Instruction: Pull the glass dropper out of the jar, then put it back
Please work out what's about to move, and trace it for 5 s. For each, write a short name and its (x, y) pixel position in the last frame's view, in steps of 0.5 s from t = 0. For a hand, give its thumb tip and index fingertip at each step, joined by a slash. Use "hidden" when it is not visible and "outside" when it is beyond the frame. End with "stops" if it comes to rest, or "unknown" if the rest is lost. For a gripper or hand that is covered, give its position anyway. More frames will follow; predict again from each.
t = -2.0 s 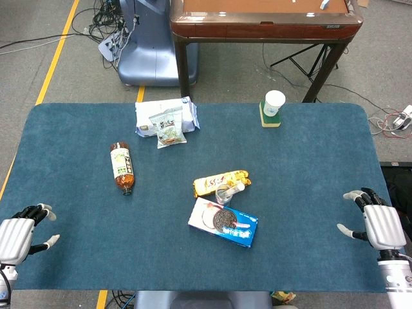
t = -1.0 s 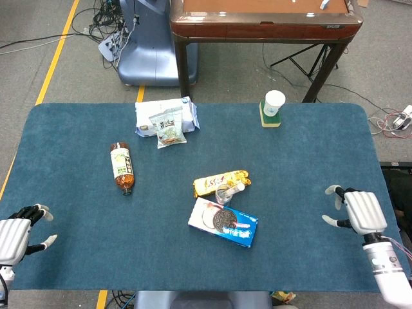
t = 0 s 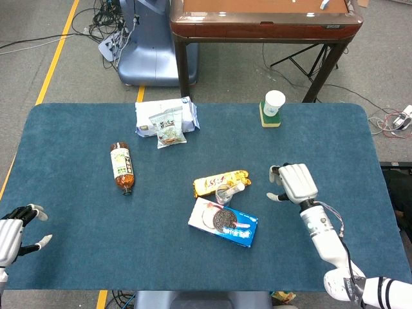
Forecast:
glass dropper with white cap: (232, 191) (232, 191) (232, 191) (230, 192) (224, 196) stops
right robot hand: (267, 194)/(272, 182) (256, 192)/(259, 190) (248, 194)/(251, 192) (238, 195)/(240, 192) (230, 193)/(231, 190) (233, 190)/(235, 187) (242, 190)/(245, 184) (237, 202)/(239, 187) (226, 205)/(224, 185) (222, 204)/(220, 186) (220, 201)/(221, 188)

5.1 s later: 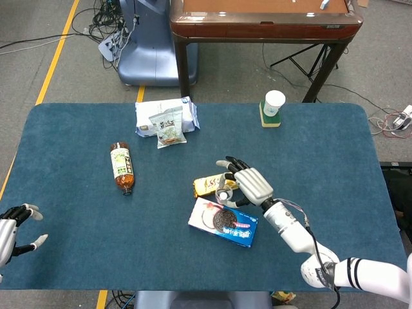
glass dropper with white cap: (223, 196) (221, 196) (223, 194) (230, 190) (236, 185) (239, 184) (238, 185) (235, 184) (239, 183) (260, 178) (270, 180)
right robot hand: (220, 200)/(221, 188) (222, 200)/(223, 189) (221, 196)/(224, 187) (230, 189)/(233, 182) (238, 187)/(241, 178) (243, 186)/(246, 177) (242, 186)/(245, 176) (237, 185)/(240, 175) (240, 184)/(243, 175) (258, 180)/(262, 171) (270, 181)/(274, 171)

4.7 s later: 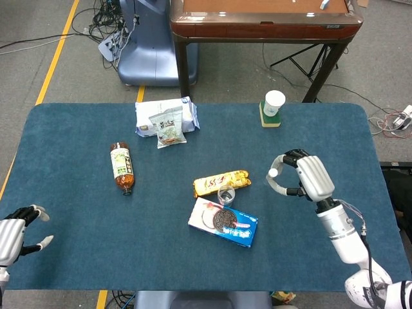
glass dropper with white cap: (270, 177) (270, 182) (274, 183) (272, 185) (276, 187) (273, 187) (276, 184) (276, 181) (271, 182) (259, 179) (244, 177)
right robot hand: (268, 178)/(272, 169) (272, 183)/(275, 173) (273, 184)/(278, 175) (274, 185)/(278, 175) (275, 187)/(280, 178) (274, 187)/(278, 178) (275, 184)/(280, 175) (277, 183)/(281, 173) (272, 184)/(276, 174) (259, 181)/(263, 171) (245, 178)/(248, 168)

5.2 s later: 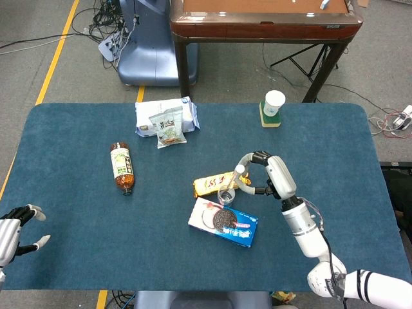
glass dropper with white cap: (234, 178) (227, 182) (227, 186) (229, 190) (226, 192) (224, 193) stops
right robot hand: (236, 179)/(239, 168) (228, 182)/(230, 171) (227, 186)/(230, 175) (229, 192)/(232, 181) (226, 196)/(229, 183) (225, 197)/(228, 185) (225, 197)/(227, 186) (223, 201)/(228, 189) (228, 202)/(238, 193) (262, 201)/(272, 193) (310, 215)/(322, 209)

